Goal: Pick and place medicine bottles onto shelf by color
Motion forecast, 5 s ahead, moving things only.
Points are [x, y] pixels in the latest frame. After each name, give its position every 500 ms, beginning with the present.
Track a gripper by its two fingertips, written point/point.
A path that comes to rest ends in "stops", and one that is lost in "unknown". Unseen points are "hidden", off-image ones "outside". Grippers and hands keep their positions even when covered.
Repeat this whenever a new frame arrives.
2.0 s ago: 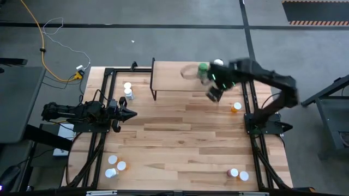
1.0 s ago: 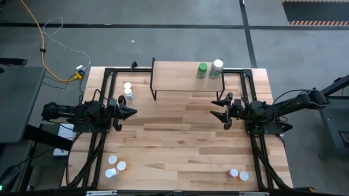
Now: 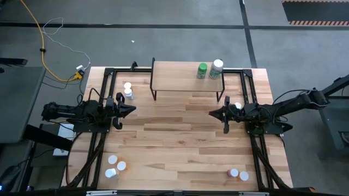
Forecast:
white bottle with blue label: [129, 94] [129, 94] [129, 94] [129, 94] [129, 94] [129, 94] [129, 93] [130, 91] [130, 89] [137, 72] [156, 84]
robot's left gripper: [136, 108]/[136, 108] [137, 103]/[138, 107] [134, 94]/[139, 101] [125, 90]/[134, 93] [123, 91]/[133, 93] [125, 92]/[135, 93] [125, 93]/[134, 94] [128, 94]/[133, 94] [131, 89]/[135, 90] [134, 66]/[139, 68] [163, 85]/[163, 90]

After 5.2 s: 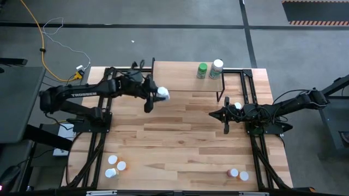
white bottle with blue label: [164, 94] [167, 114] [159, 117] [159, 114] [165, 94] [164, 74] [162, 65] [160, 65] hidden [160, 64] [160, 64]
robot's left gripper: [165, 95]/[165, 100] [168, 112]/[168, 118] [161, 116]/[161, 121] [161, 114]/[161, 119] [166, 90]/[169, 94] [164, 68]/[169, 70] [160, 66]/[165, 67] [157, 65]/[162, 66] stops

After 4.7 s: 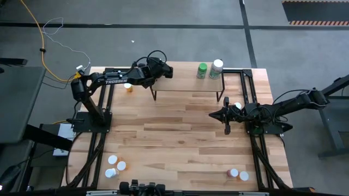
robot's left gripper: [156, 65]/[162, 66] [156, 65]/[163, 66] [154, 62]/[162, 63] [154, 58]/[161, 59] [156, 61]/[162, 66] [146, 100]/[146, 109] [144, 105]/[144, 114] stops
robot's right gripper: [209, 115]/[209, 115] [209, 115]/[209, 115] [209, 115]/[209, 115] [209, 115]/[209, 115] [209, 115]/[209, 115] [209, 114]/[209, 114] [209, 112]/[209, 112] [209, 111]/[209, 111] [209, 111]/[209, 109] [209, 119]/[209, 109] [224, 137]/[228, 129]

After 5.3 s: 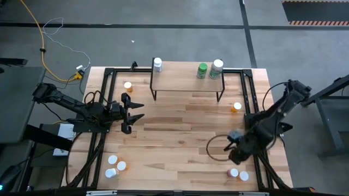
pink bottle with white cap: [232, 173] hidden hidden hidden hidden [207, 149] [202, 117] [208, 85] [217, 76] [218, 79] [219, 80]
robot's right gripper: [233, 156]/[239, 148] [233, 174]/[240, 166] [231, 178]/[239, 170] [232, 175]/[238, 169] [234, 175]/[238, 170] [218, 165]/[220, 159] [208, 120]/[211, 114] [210, 85]/[215, 83] [214, 84]/[219, 82] [216, 81]/[222, 80] [216, 82]/[222, 80]

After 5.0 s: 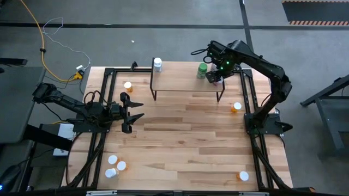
robot's left gripper: [143, 105]/[144, 113] [143, 105]/[144, 113] [143, 105]/[144, 113] [143, 105]/[144, 113] [143, 105]/[144, 113] [143, 105]/[144, 114] [143, 104]/[144, 112] [144, 107]/[144, 116] [145, 110]/[145, 119] [147, 108]/[146, 122] [150, 117]/[148, 131]
robot's right gripper: [216, 82]/[222, 80] [218, 80]/[224, 77] [217, 80]/[224, 77] [217, 82]/[224, 78] [218, 99]/[222, 91] [206, 114]/[206, 105] stops

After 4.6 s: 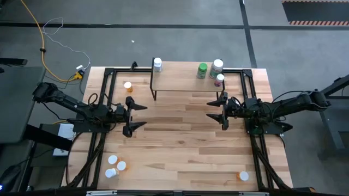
robot's left gripper: [147, 108]/[147, 122] [148, 122]/[146, 135] [135, 152]/[133, 166] [124, 159]/[123, 173] [122, 159]/[122, 174] [123, 159]/[122, 172] [123, 161]/[123, 170] [123, 161]/[123, 169] [124, 161]/[123, 169] [137, 142]/[136, 150] [161, 99]/[161, 107]

